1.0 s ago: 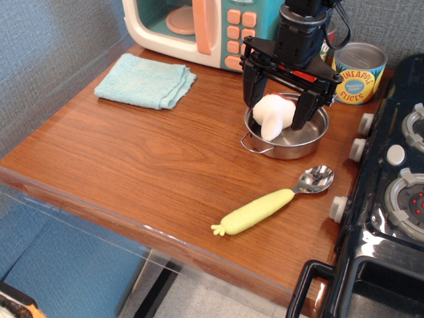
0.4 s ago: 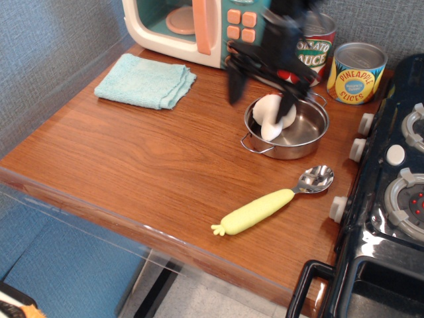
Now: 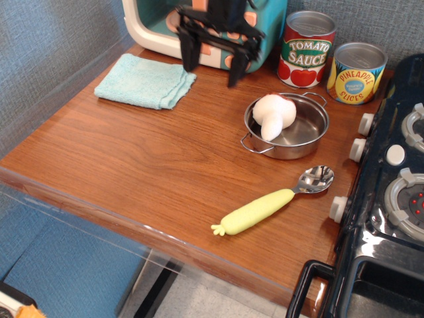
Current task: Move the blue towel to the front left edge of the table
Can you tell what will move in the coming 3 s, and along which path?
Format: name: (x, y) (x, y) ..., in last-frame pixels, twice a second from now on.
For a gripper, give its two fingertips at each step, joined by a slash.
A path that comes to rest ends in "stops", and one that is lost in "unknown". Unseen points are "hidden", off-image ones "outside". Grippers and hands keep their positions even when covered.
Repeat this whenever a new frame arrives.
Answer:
light blue folded towel: (145, 82) (145, 82) (145, 82) (147, 82) (138, 113) (104, 157) (97, 166)
black robot gripper: (188, 70)/(231, 86) (131, 67)/(172, 81) (119, 85)/(156, 95) (122, 88)/(158, 97) (111, 120)/(148, 129) (70, 166)/(111, 179) (68, 148)/(114, 162)

